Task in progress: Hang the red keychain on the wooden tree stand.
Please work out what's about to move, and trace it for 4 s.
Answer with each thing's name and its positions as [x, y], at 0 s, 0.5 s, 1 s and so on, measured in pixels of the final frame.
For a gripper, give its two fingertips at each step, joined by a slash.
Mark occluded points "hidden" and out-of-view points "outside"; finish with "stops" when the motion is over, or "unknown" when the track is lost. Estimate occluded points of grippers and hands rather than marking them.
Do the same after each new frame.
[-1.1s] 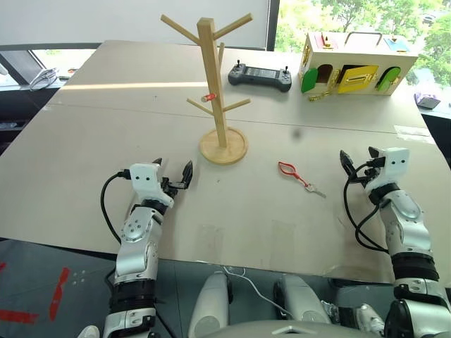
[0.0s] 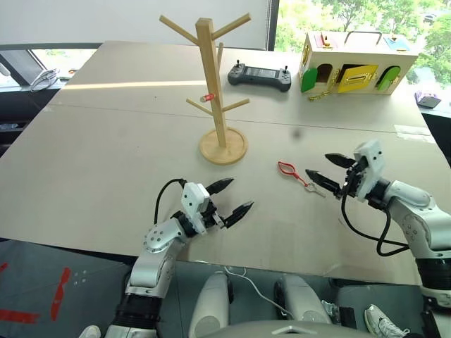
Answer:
red keychain with key: [299, 178] [299, 178] [299, 178] [292, 160] [272, 117] [239, 86] [230, 94] [222, 101] [216, 107]
left gripper: [234, 179]/[254, 201] [234, 178]/[254, 203] [234, 178]/[253, 202] [223, 168]/[244, 192] [198, 147]/[223, 170] [173, 129]/[201, 151] [168, 127]/[196, 148] [164, 125]/[192, 146] [159, 124]/[188, 144]
right gripper: [305, 170]/[325, 155] [298, 174]/[313, 162] [293, 175]/[302, 168] [287, 159]/[290, 155] [272, 119]/[275, 113] [249, 88]/[252, 81] [239, 95]/[241, 89] [228, 103]/[229, 97] [219, 112]/[223, 102]

